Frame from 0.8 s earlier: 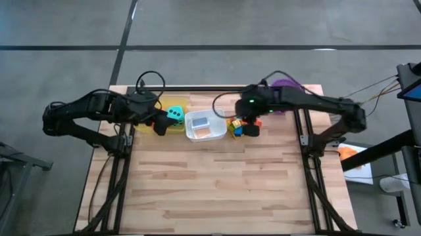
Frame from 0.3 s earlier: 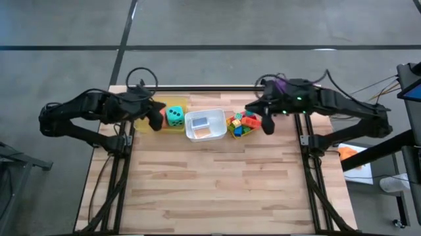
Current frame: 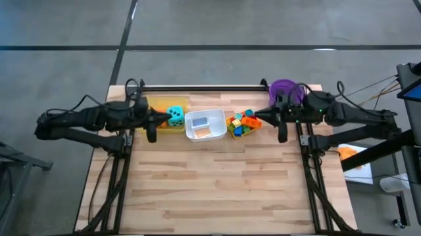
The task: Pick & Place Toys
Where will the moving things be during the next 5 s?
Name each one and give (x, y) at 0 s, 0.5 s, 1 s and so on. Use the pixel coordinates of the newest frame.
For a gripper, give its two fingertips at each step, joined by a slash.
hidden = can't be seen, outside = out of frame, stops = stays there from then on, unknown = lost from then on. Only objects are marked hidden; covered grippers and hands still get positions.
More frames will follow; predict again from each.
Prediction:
robot's left gripper: (172, 115)/(173, 115) (163, 116)/(163, 116) (169, 121)/(169, 122) (171, 134)/(171, 135) (171, 138)/(171, 139) stops
robot's right gripper: (253, 116)/(253, 115) (270, 127)/(270, 126) (275, 145)/(275, 144) (274, 159)/(274, 158) (267, 156)/(266, 155) (262, 148)/(262, 147) stops

